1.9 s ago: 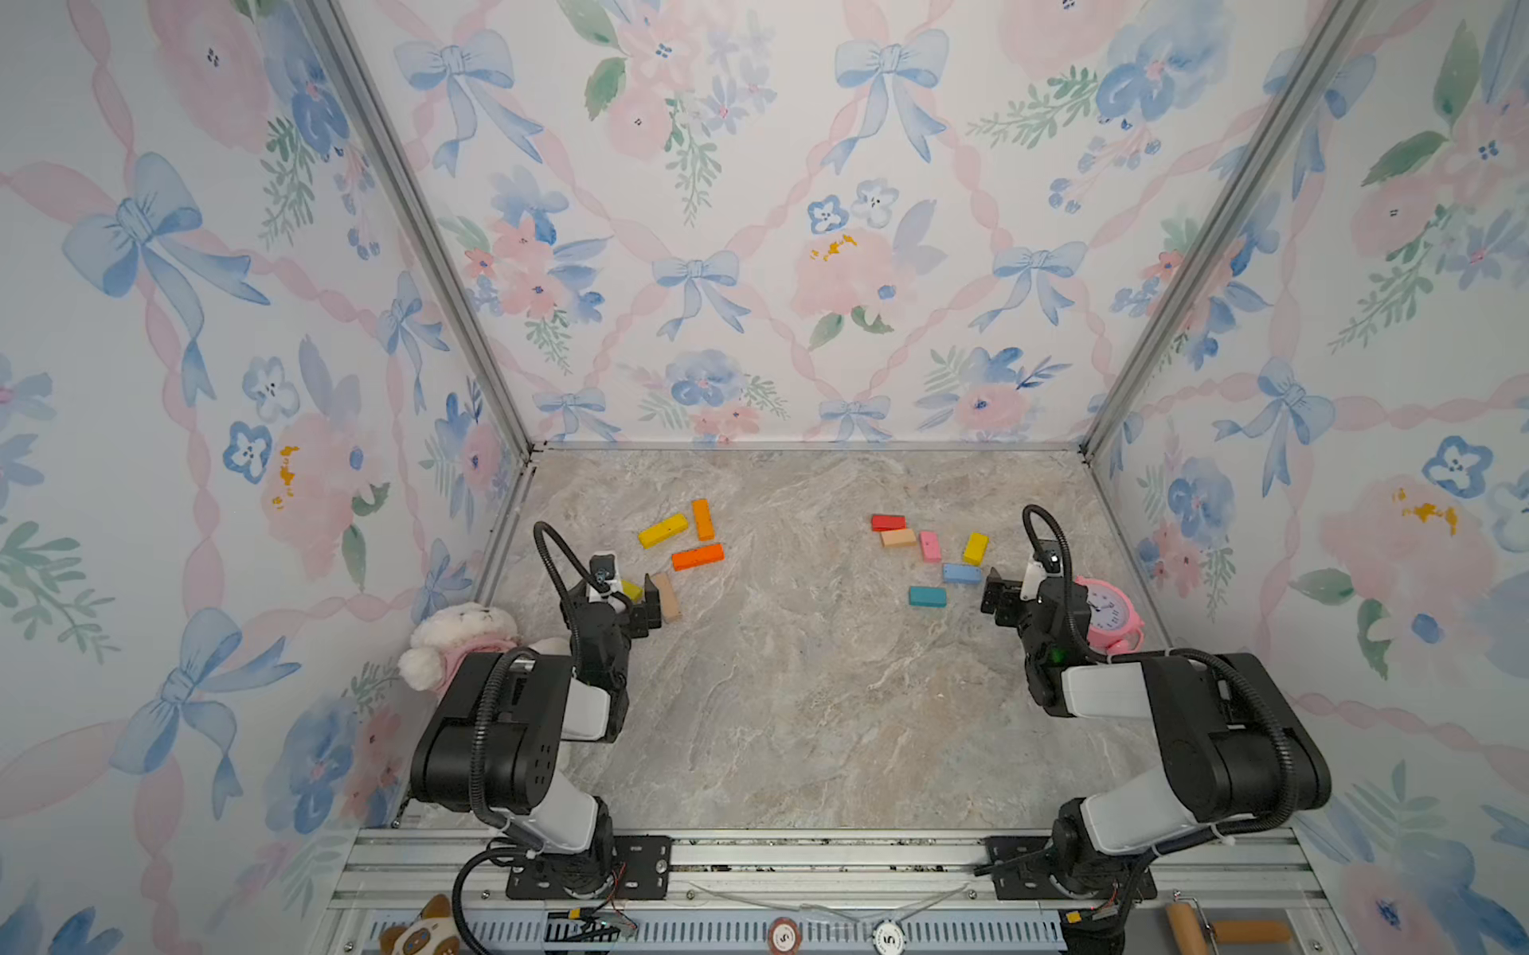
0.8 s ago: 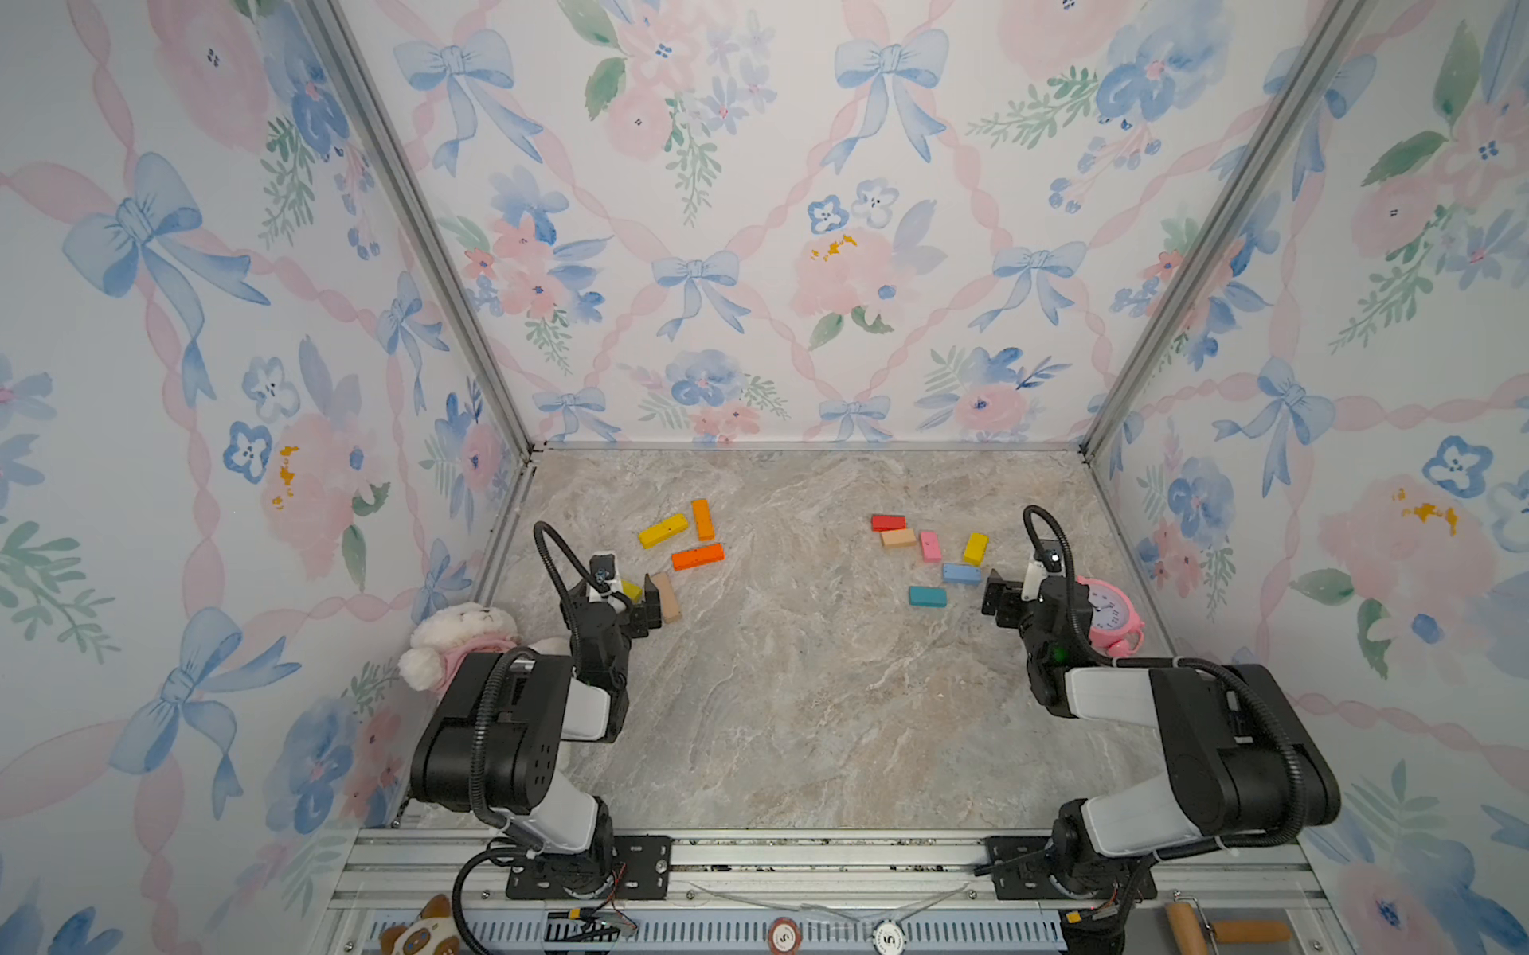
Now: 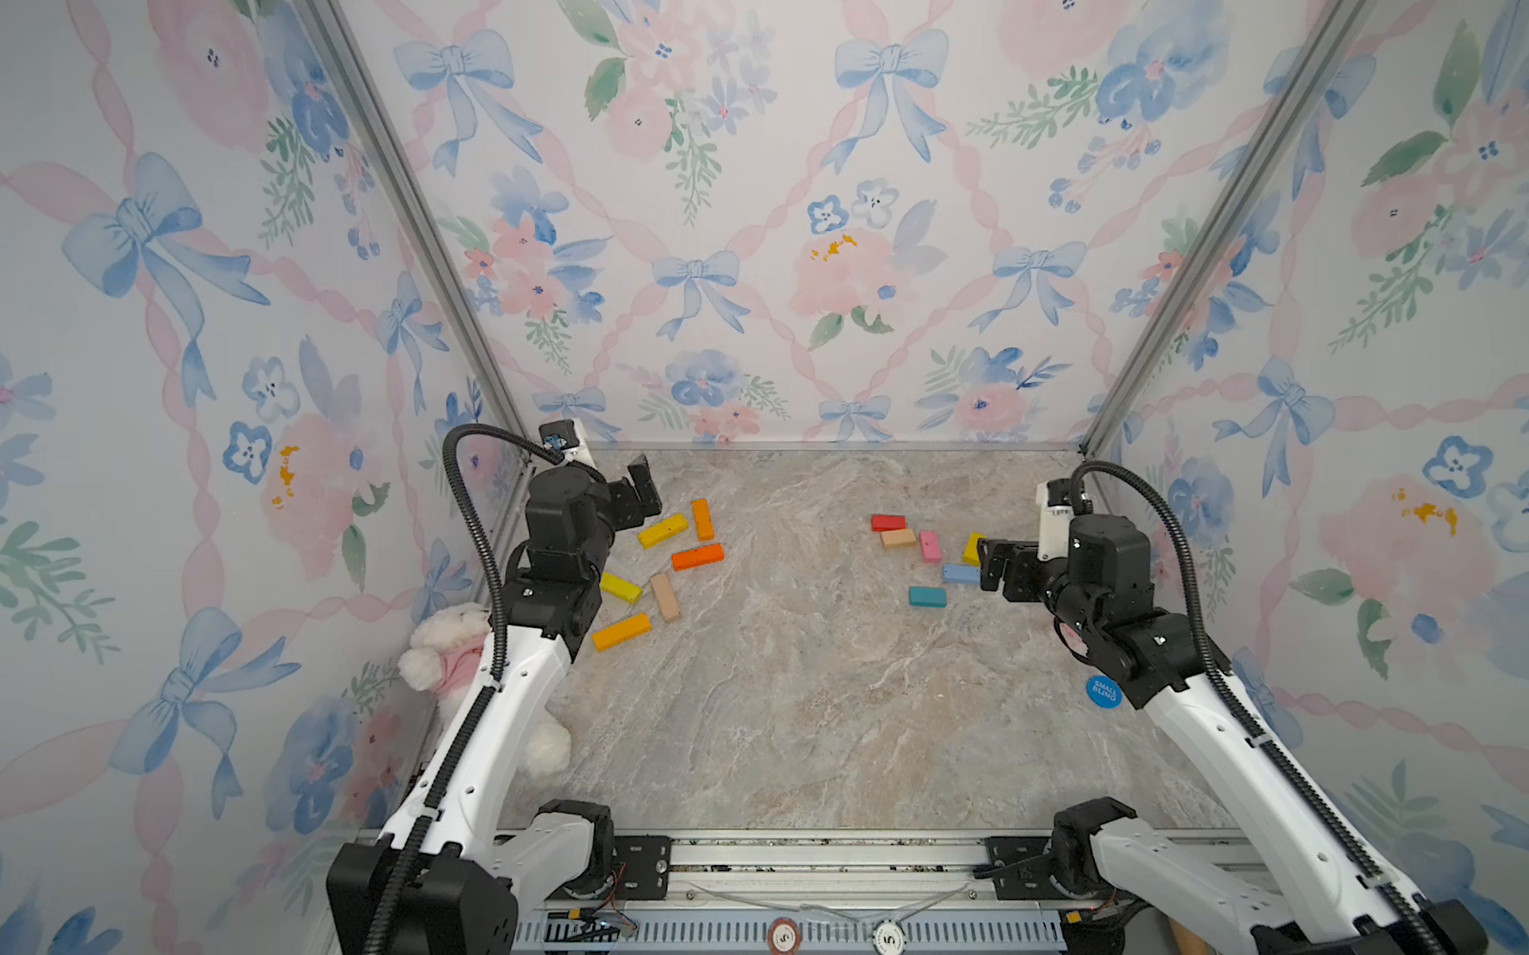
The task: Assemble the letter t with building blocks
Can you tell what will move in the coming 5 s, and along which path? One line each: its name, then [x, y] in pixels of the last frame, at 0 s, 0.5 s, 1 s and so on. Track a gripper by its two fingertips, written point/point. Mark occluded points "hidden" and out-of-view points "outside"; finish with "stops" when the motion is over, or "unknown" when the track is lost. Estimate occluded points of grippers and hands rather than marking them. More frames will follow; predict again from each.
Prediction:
long natural wood block: [664, 597] [664, 597] [664, 597] [664, 597] [664, 597] [679, 594] [716, 586] [753, 578] [739, 582] stops
robot's left gripper: [578, 475]/[646, 461] [633, 561]/[678, 551] [649, 595]/[683, 585] [656, 592]/[684, 585] [654, 595]/[683, 589] [657, 597]/[675, 594] [695, 589]/[712, 589] [748, 572]/[765, 573] [730, 578]/[747, 578] [723, 582]/[740, 582] [708, 569]/[747, 568]
robot's right gripper: [980, 542]/[1046, 544] [920, 578]/[981, 566] [911, 590]/[970, 579] [897, 596]/[955, 584] [898, 596]/[956, 584] [900, 598]/[959, 586] [906, 600]/[965, 587] [917, 601]/[978, 589] stops

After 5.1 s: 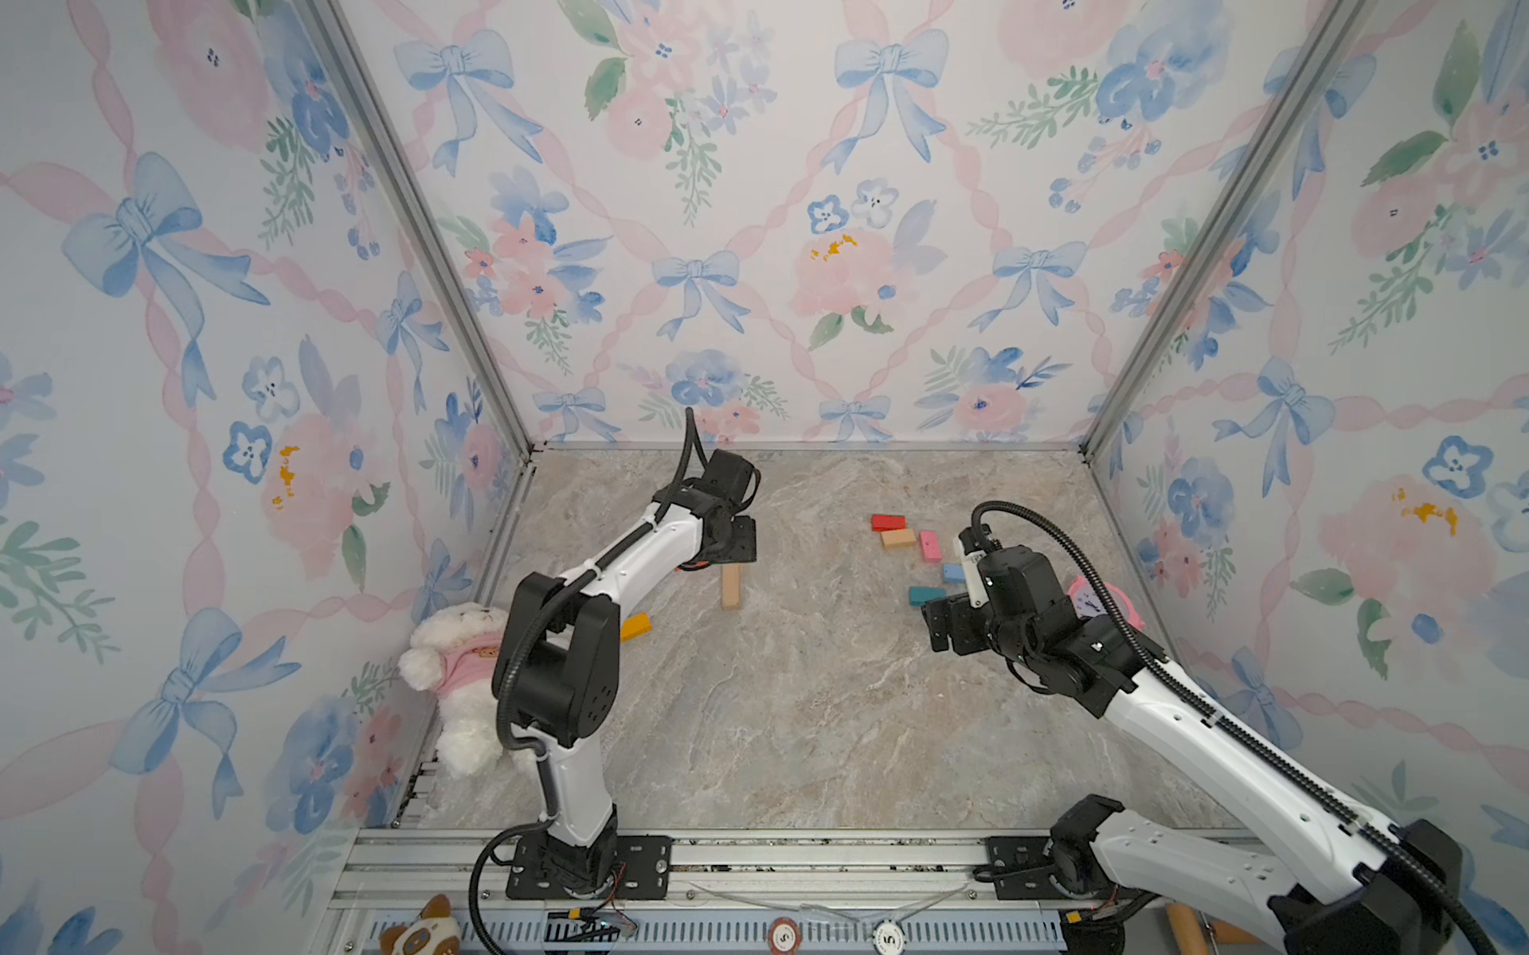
long yellow block: hidden [616, 585] [616, 585] [616, 585] [616, 583] [618, 577] [621, 570] [624, 563] [657, 525] hidden hidden
robot's left gripper: [704, 551]/[745, 549] [583, 547]/[625, 527] [604, 597]/[631, 577] [612, 600]/[634, 583] [612, 592]/[634, 575] [619, 583]/[637, 576] [622, 583]/[638, 581] [620, 561]/[637, 562] [645, 524]/[661, 532] [686, 570]/[694, 588] [683, 595]/[685, 613]

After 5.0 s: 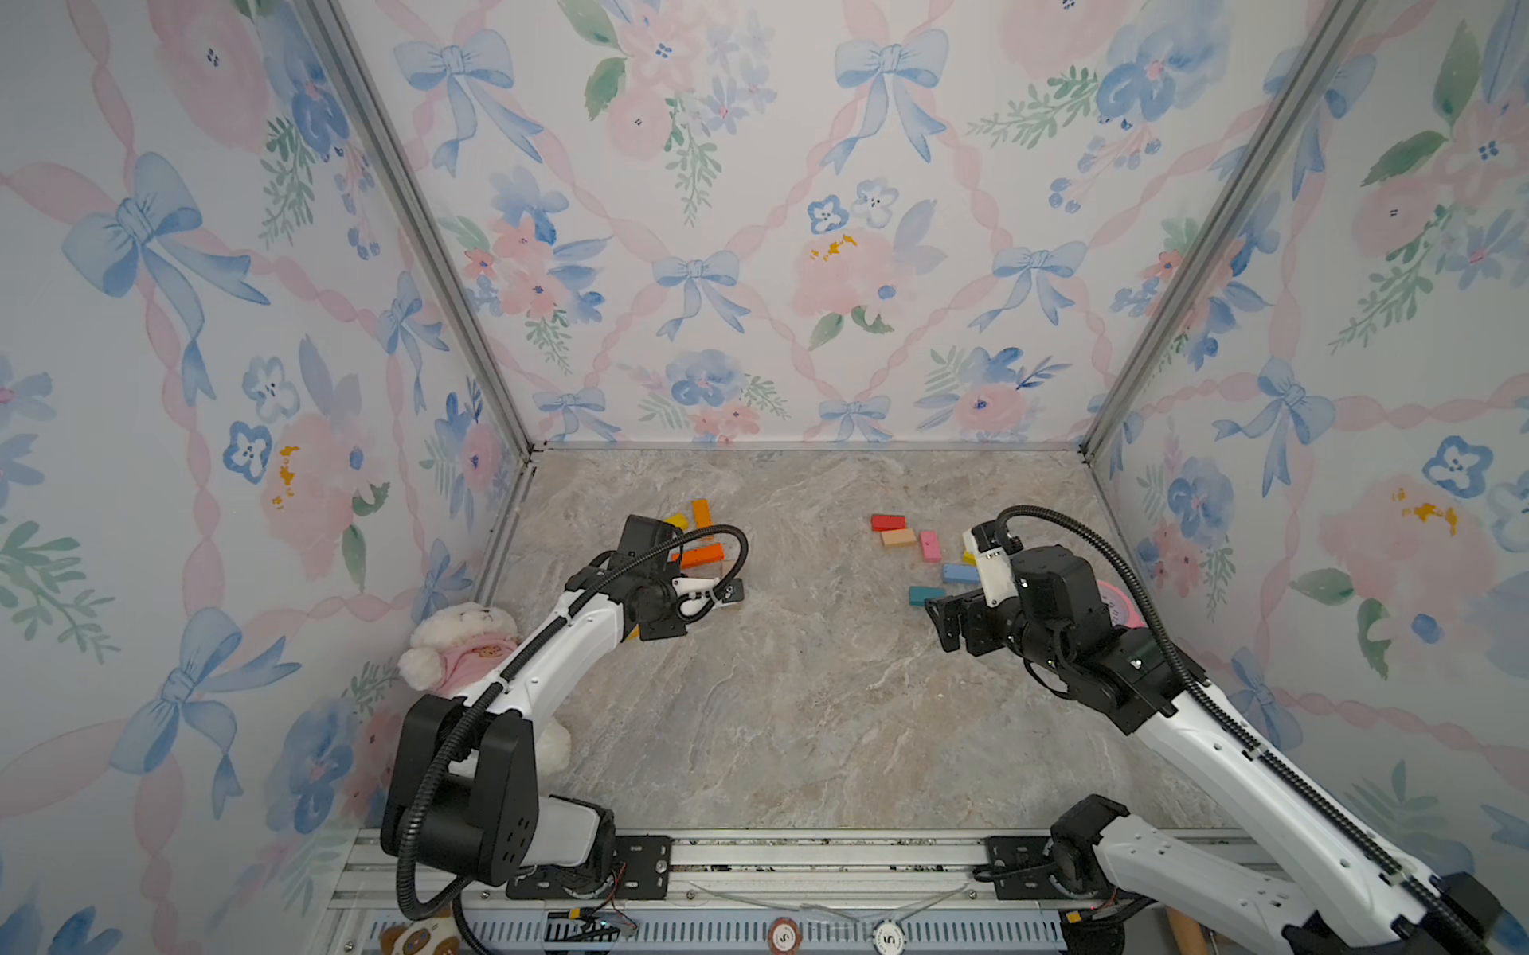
robot's left gripper: [683, 595]/[685, 613] [682, 606]/[682, 623] [686, 603]/[686, 619] [688, 600]/[688, 615] [692, 595]/[692, 611] [695, 595]/[696, 611] [696, 583]/[696, 620] [695, 564]/[698, 616] [666, 493]/[696, 550] [638, 574]/[660, 621] [626, 608]/[644, 645]

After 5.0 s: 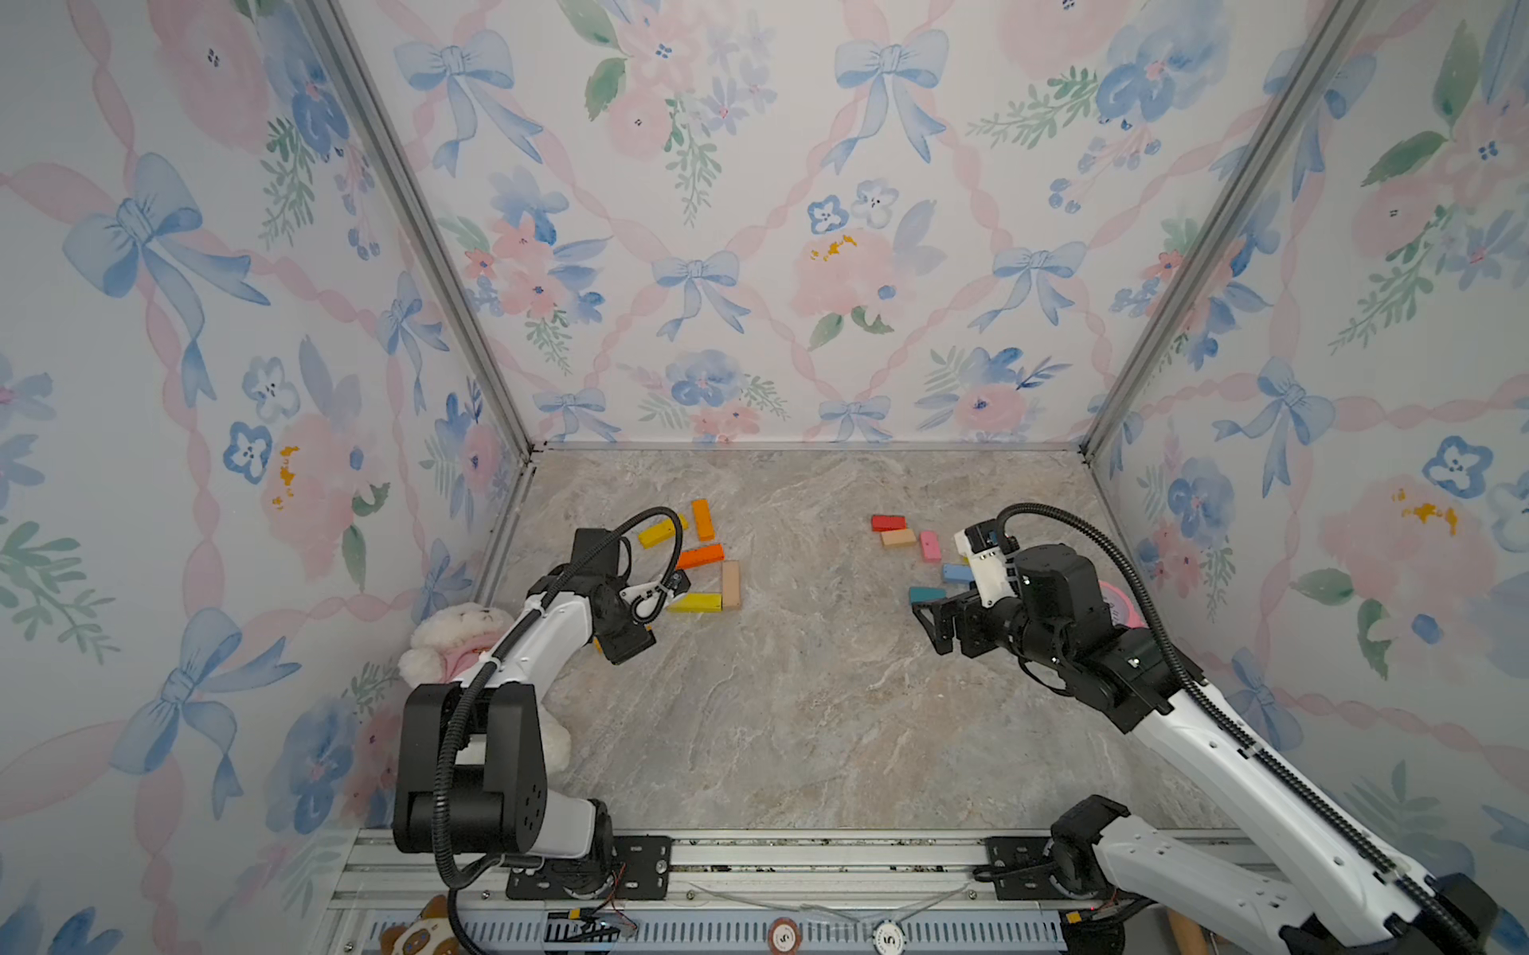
long amber block: [621, 630] [621, 630] [621, 630] [621, 630] [631, 632] [651, 607] [718, 592] [778, 586] [777, 589] [771, 596] [767, 599]
robot's left gripper: [626, 608]/[644, 645] [618, 617]/[638, 652] [615, 612]/[635, 644] [621, 622]/[640, 649] [626, 632]/[633, 643] [641, 603]/[646, 618] [748, 573]/[748, 590] [783, 573]/[782, 588] [781, 578]/[781, 593] [773, 587]/[773, 602] [770, 592]/[771, 606]

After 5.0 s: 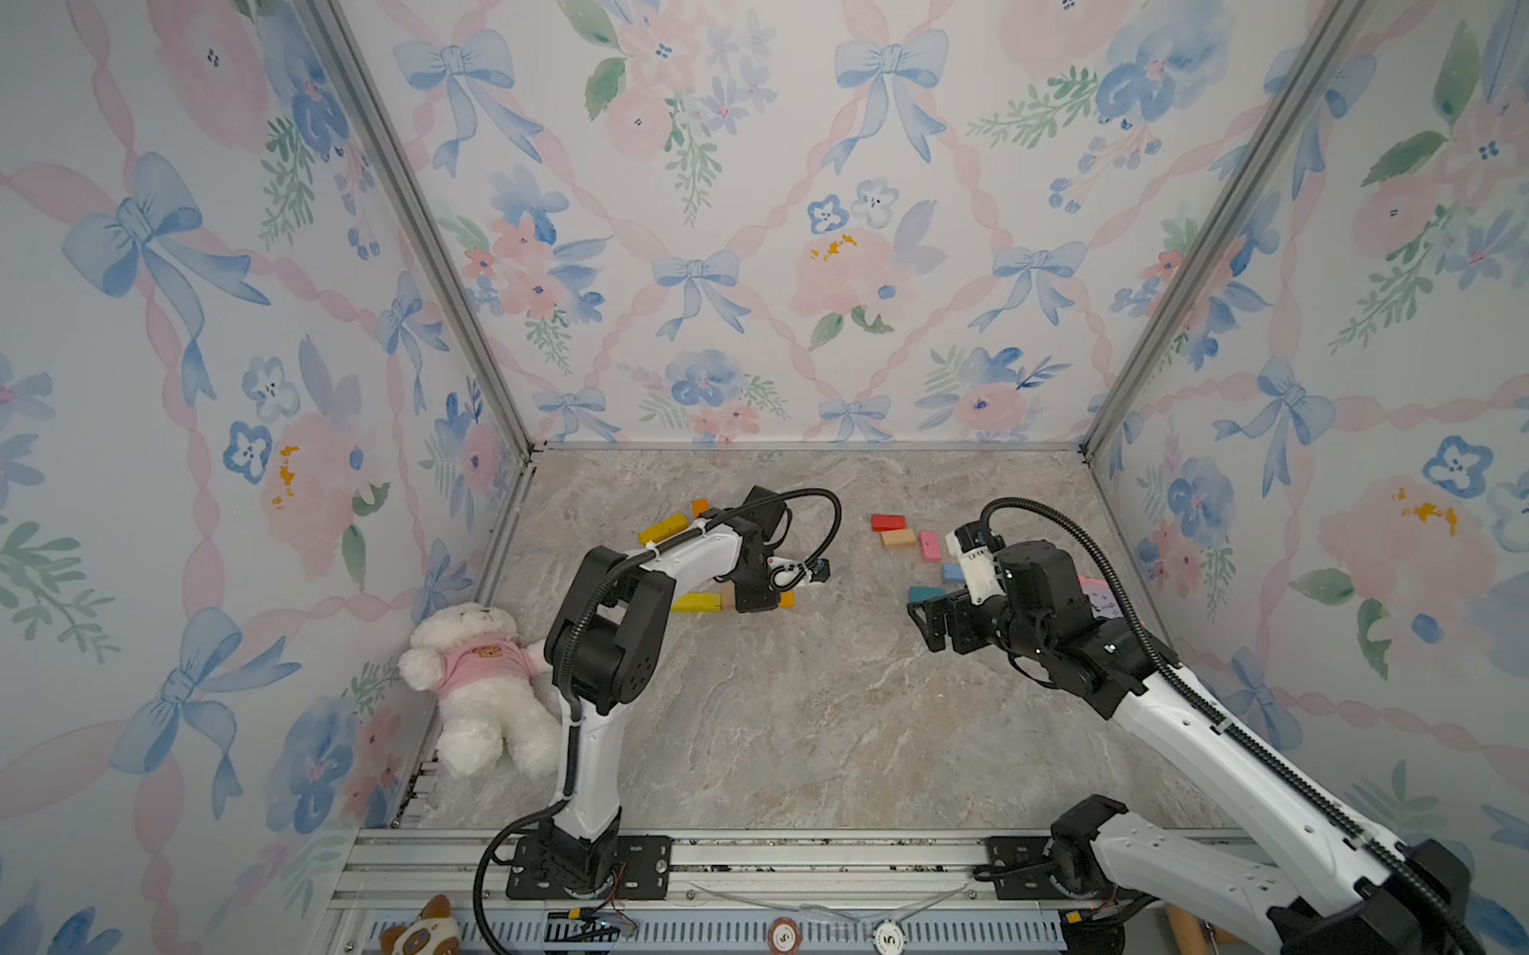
robot's left gripper: [770, 592]/[771, 606] [769, 590]/[770, 609] [766, 587]/[768, 611] [764, 588]/[765, 612] [765, 568]/[768, 611] [749, 477]/[769, 525] [683, 464]/[715, 504] [682, 497]/[706, 534] [690, 513]/[709, 547] [690, 531]/[708, 563] [688, 543]/[706, 573]

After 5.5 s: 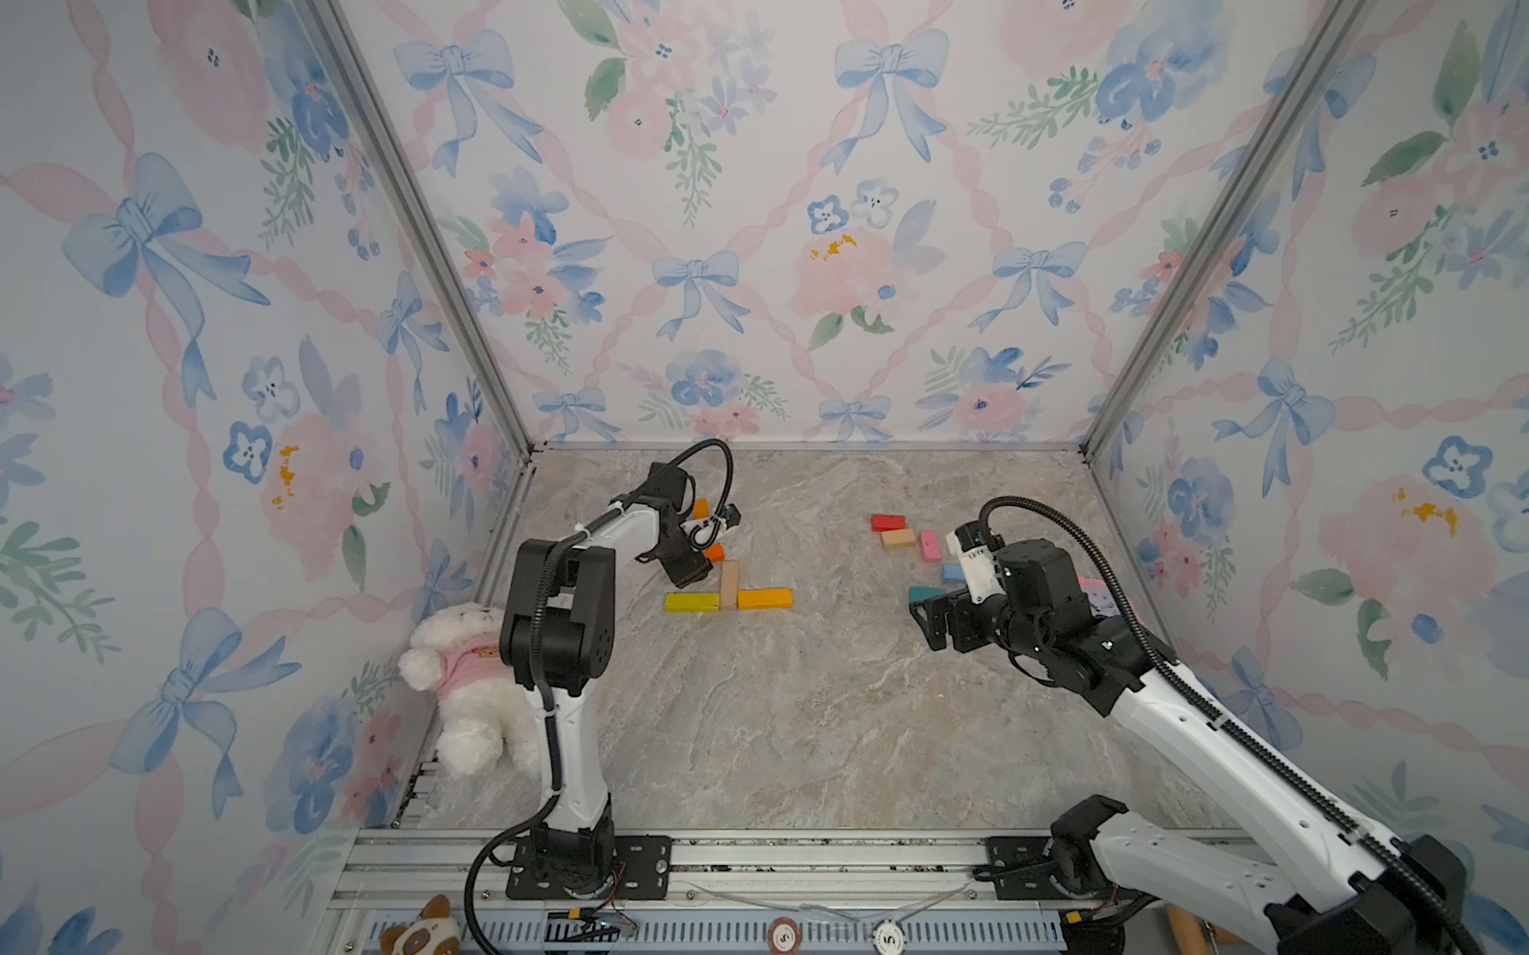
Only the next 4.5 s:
long red-orange block: [698, 556] [698, 555] [699, 555] [700, 554] [700, 524] [694, 522] [691, 554] hidden [719, 666] [724, 666]
robot's left gripper: [688, 550]/[704, 577] [686, 551]/[700, 573] [689, 551]/[700, 567] [695, 552]/[703, 565] [693, 518]/[703, 530] [670, 509]/[686, 514] [679, 573]/[698, 573] [701, 636]/[721, 635] [709, 669]/[729, 668] [716, 672]/[735, 671]

